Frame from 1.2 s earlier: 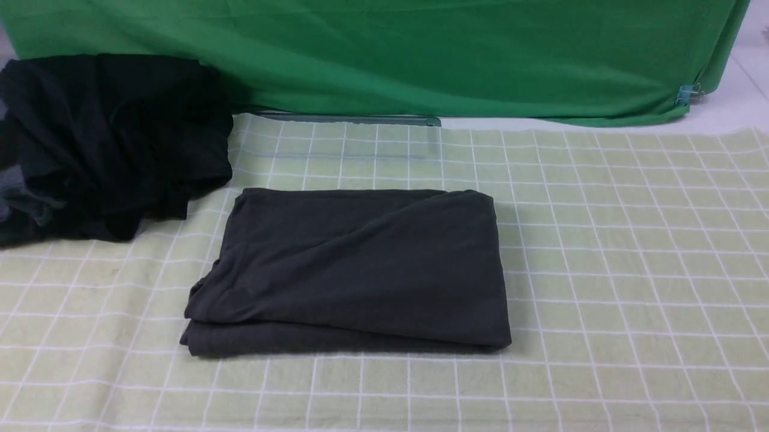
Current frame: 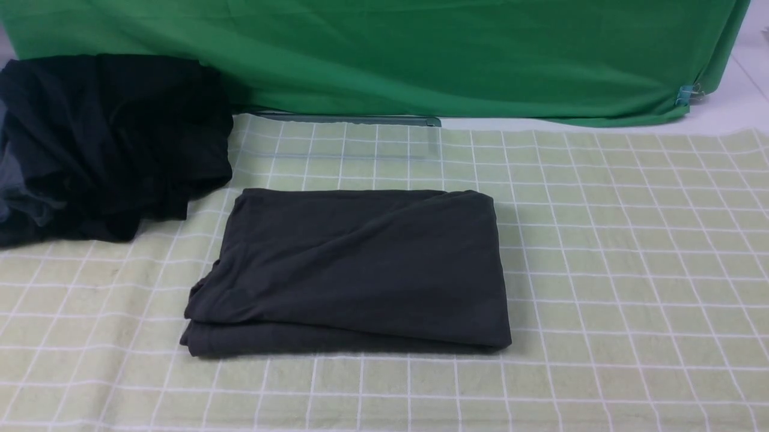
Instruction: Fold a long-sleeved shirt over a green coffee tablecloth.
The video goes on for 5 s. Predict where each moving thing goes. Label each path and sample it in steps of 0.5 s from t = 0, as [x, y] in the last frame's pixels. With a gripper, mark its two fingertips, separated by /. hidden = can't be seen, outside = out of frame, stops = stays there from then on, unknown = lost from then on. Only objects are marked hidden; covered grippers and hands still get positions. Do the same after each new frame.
robot's left gripper: outside outside outside [10, 391]/[12, 391] stops

